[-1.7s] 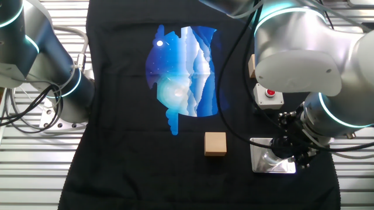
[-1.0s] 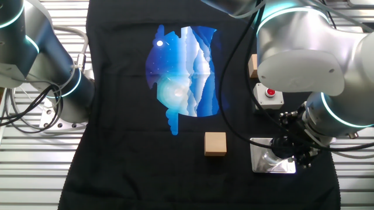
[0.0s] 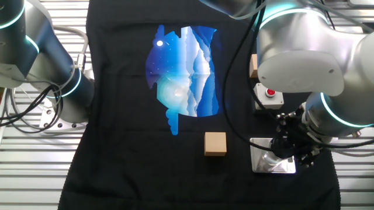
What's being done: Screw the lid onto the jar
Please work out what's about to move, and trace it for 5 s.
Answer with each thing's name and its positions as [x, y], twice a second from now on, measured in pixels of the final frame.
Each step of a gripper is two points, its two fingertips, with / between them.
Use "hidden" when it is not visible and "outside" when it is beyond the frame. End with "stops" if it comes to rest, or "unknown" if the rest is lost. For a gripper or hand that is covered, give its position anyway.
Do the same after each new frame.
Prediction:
gripper: [282, 129]/[296, 155] [278, 131]/[300, 153] [276, 135]/[303, 148] [274, 140]/[304, 143] [271, 143]/[308, 139] [270, 143]/[306, 140] [269, 144]/[305, 141] [269, 145]/[302, 142] [272, 145]/[300, 142] stops

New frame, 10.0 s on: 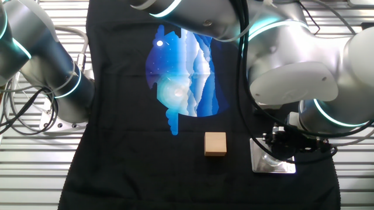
gripper: [273, 143]/[295, 147] [273, 142]/[295, 148] [273, 141]/[295, 149] [273, 141]/[295, 149] [273, 140]/[295, 150] [274, 140]/[295, 151] [274, 139]/[294, 151] [274, 138]/[294, 152] [274, 138]/[294, 152] [275, 138]/[294, 152] [277, 136]/[291, 154]

